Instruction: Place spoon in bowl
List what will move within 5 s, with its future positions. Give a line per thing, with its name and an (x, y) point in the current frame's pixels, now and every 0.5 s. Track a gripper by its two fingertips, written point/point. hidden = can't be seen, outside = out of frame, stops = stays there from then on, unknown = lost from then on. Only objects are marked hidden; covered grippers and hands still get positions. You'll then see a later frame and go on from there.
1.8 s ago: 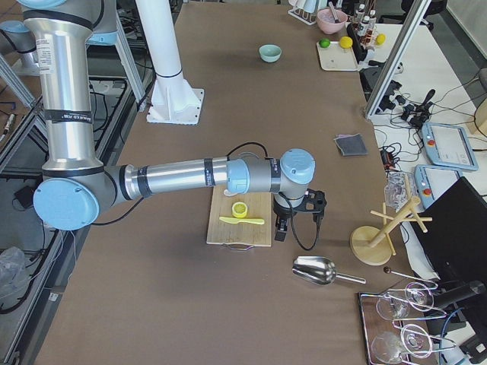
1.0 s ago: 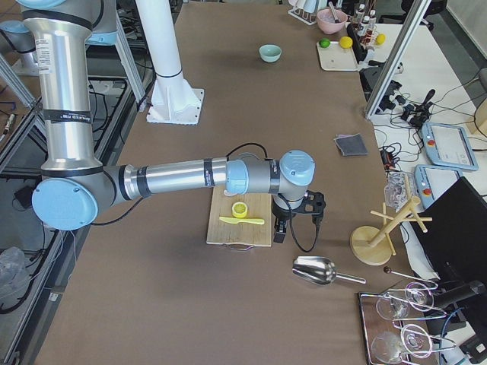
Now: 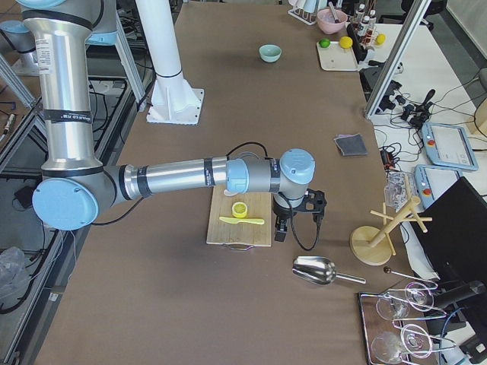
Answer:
light green bowl: (270, 53) (270, 53) (270, 53) (270, 53) (270, 53) (270, 53) (269, 53) (268, 53) (272, 57) (278, 63) (283, 80)
robot's left gripper: (275, 2)/(274, 8) (274, 2)/(273, 9) (276, 6)/(274, 12) (279, 22)/(276, 28) (276, 42)/(274, 48) (273, 47)/(272, 53) (268, 47)/(266, 52) (263, 51)/(263, 52) (261, 53)/(261, 54) (270, 61)/(270, 61) (276, 80)/(276, 80)
robot's right gripper: (281, 212)/(278, 237) (281, 211)/(278, 236) (281, 211)/(278, 236) (281, 211)/(278, 236) (281, 211)/(278, 235) (280, 209)/(278, 233) (281, 207)/(278, 232) (281, 206)/(279, 230) (283, 204)/(281, 228) (287, 196)/(286, 220) (285, 187)/(286, 211)

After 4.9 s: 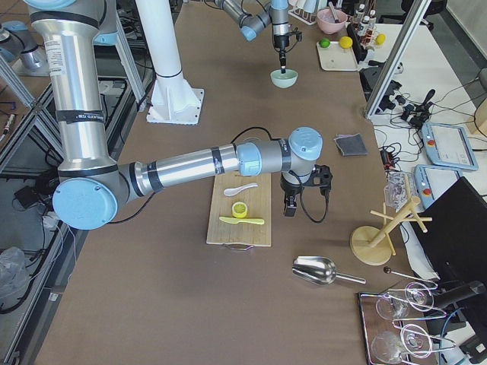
light green bowl: (284, 78) (280, 88) (276, 98) (273, 106) stops
white spoon: (239, 189) (239, 189) (239, 189) (239, 189) (239, 189) (239, 189) (239, 189) (239, 189) (240, 186) (241, 184) (250, 160)
robot's left gripper: (277, 76)/(277, 77) (271, 94)/(271, 94) (266, 100)/(266, 101) (270, 88)/(269, 94) (276, 65)/(275, 73) (277, 55)/(275, 63) (276, 53)/(273, 62) stops
robot's right gripper: (286, 190)/(286, 214) (281, 180)/(284, 203) (271, 172)/(276, 193) (265, 170)/(270, 190) (255, 167)/(263, 185) (249, 168)/(257, 185) (246, 175)/(254, 192) (245, 178)/(252, 194) (246, 184)/(250, 192) (248, 183)/(250, 186) (259, 158)/(260, 161)

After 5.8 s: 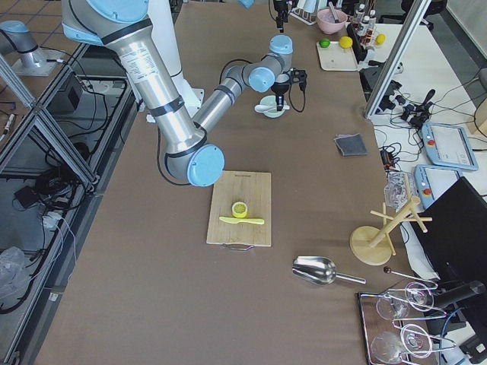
white spoon: (270, 108) (277, 102) (280, 102) (280, 104) stops
robot's left gripper: (279, 27)/(275, 36) (279, 15)/(275, 25) (279, 16)/(274, 25) (279, 14)/(275, 23) (280, 13)/(276, 23) (280, 14)/(276, 23) (281, 12)/(277, 21) (281, 4)/(279, 13) outside/(274, 5) outside/(271, 3) outside/(269, 3)
robot's right gripper: (279, 108)/(279, 111) (285, 100)/(285, 102) (288, 99)/(288, 102) (288, 103)/(288, 106) (284, 102)/(284, 104) (284, 99)/(284, 104) (288, 90)/(288, 103) (289, 123)/(291, 139) (293, 182)/(297, 204) (290, 221)/(292, 248) (287, 228)/(288, 255)

